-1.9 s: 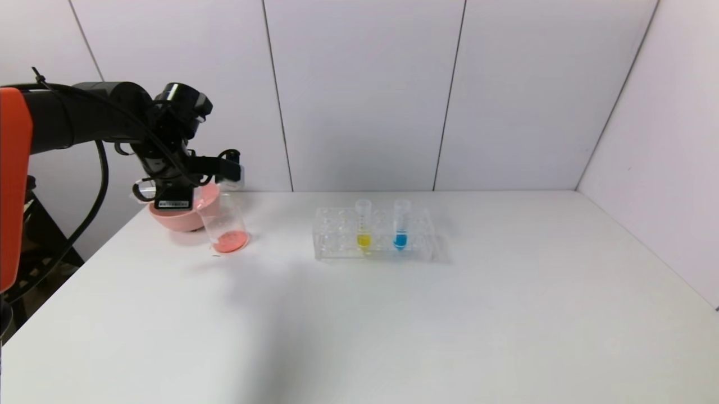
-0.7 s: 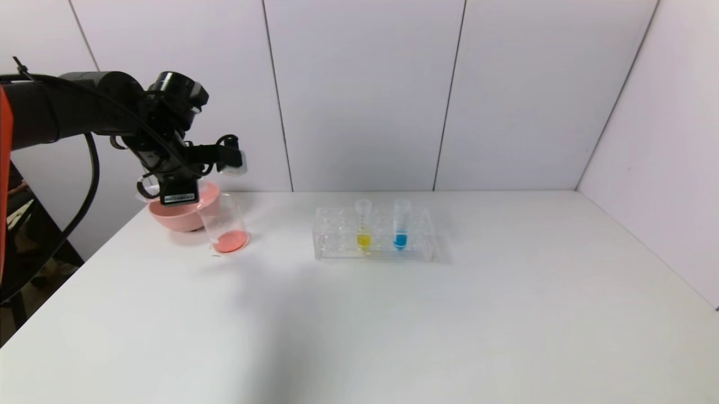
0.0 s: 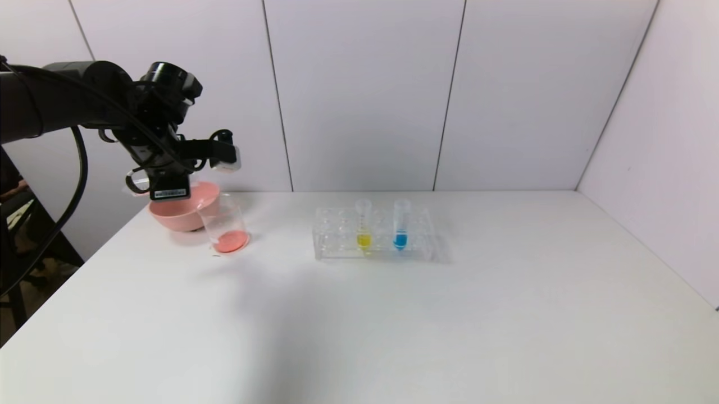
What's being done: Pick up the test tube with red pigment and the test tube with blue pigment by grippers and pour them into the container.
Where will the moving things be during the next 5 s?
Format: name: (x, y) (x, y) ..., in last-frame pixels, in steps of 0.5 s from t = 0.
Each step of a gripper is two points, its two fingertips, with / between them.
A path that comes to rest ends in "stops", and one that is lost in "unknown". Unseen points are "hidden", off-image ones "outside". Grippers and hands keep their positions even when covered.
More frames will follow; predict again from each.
clear test tube with red pigment residue: (164, 181) (163, 185) (160, 187) (166, 188) (169, 187) (171, 185) (173, 183) (151, 169) (142, 139) (151, 113) (155, 126)
robot's left gripper: (179, 177)/(180, 189) (178, 182)/(179, 193) (176, 184)/(176, 195) (180, 186)/(180, 197) (181, 183)/(180, 194) (180, 182)/(178, 193) (184, 179)/(184, 190) (166, 162)/(174, 171) (151, 126)/(165, 129) (147, 98)/(162, 98) (147, 108)/(161, 109)

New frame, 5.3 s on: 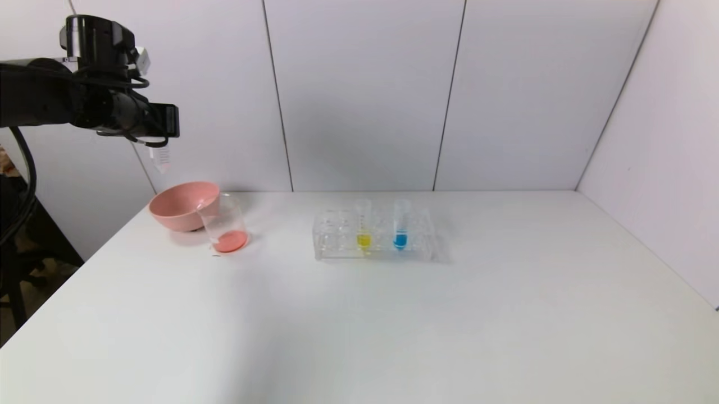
clear test tube with red pigment residue: (157, 135) (169, 154) (182, 175) (185, 185) (184, 187) (190, 202) (192, 206) (192, 206) (192, 206) (192, 206) hidden
robot's left gripper: (152, 126)/(166, 126) (163, 140)/(175, 139) (179, 156)/(190, 156) (181, 170)/(192, 169) (169, 170)/(196, 169) (154, 163)/(201, 161) (149, 144)/(199, 142) (153, 116)/(207, 115) (187, 114)/(242, 115) (229, 154)/(284, 163) (280, 171)/(336, 188)

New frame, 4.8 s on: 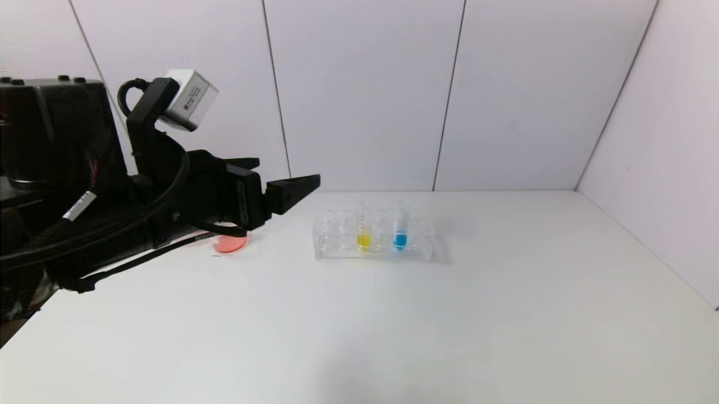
robot's left gripper: (257, 164)/(312, 178) (320, 189)/(376, 212) (354, 199)/(407, 220) (380, 204)/(431, 218) (390, 216)/(440, 226) (391, 215)/(438, 224) (387, 214)/(433, 221) (393, 215)/(424, 220) (403, 217)/(414, 219) (402, 212)/(413, 214) (403, 200)/(414, 202)

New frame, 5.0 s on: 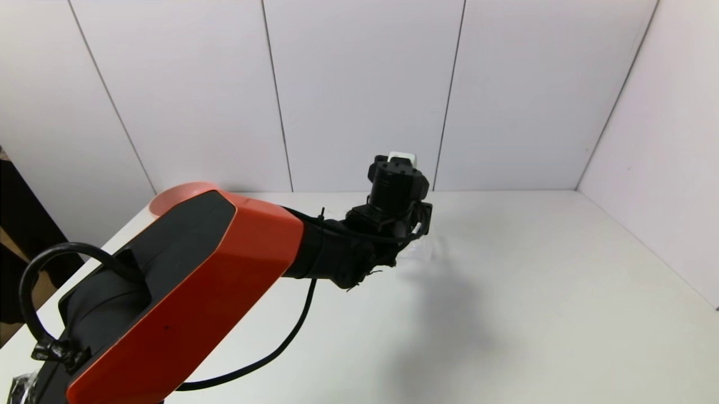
test tube with blue pigment: hidden hidden hidden hidden (297, 126) (239, 121) (197, 123) (166, 128) (150, 132) (152, 132) (157, 136)
robot's left gripper: (403, 200)/(414, 202) (403, 177)/(415, 179) (390, 155)/(403, 158) (336, 123)/(350, 125) (293, 110)/(307, 112) (235, 105)/(249, 106) (177, 111)/(192, 112) (157, 119)/(171, 119) (141, 122)/(155, 122) (144, 126)/(157, 126) (160, 121)/(171, 124)

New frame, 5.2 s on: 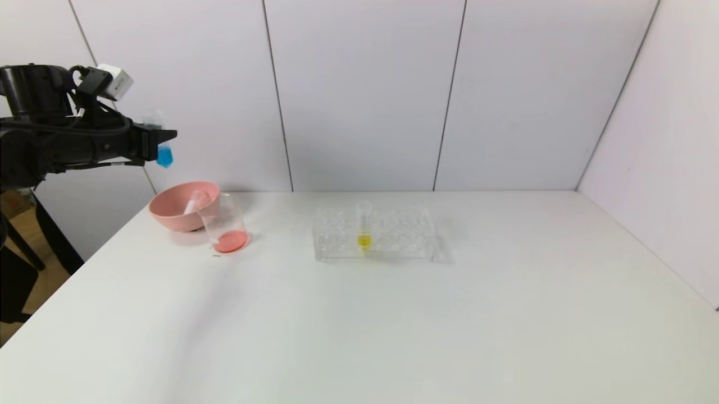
test tube with blue pigment: (158, 140) (157, 148) (157, 152) (161, 157) (168, 160) (169, 166) (166, 170) (164, 180) (161, 193) (155, 196) (153, 198)
robot's left gripper: (161, 129)/(171, 132) (162, 137)/(171, 143) (164, 143)/(172, 150) (173, 147)/(180, 153) (178, 151)/(183, 159) (179, 158)/(182, 168) (177, 164)/(179, 174) (178, 174)/(179, 184) (173, 192)/(174, 201) (165, 190)/(166, 200) (165, 195)/(165, 206)

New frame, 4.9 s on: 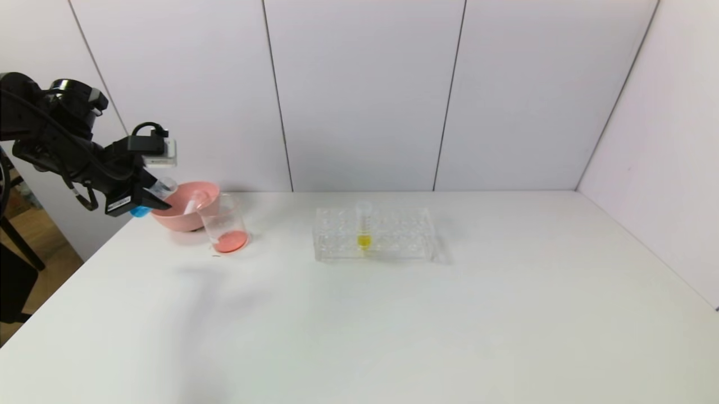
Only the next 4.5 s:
test tube with blue pigment: (154, 198) (149, 203) (146, 204) (159, 203) (166, 203) (173, 202) stops
robot's left gripper: (166, 194)/(166, 204) (161, 200)/(160, 211) (158, 201)/(157, 212) (171, 201)/(170, 211) (179, 201)/(179, 211) (180, 199)/(180, 209) (185, 198)/(184, 208) stops

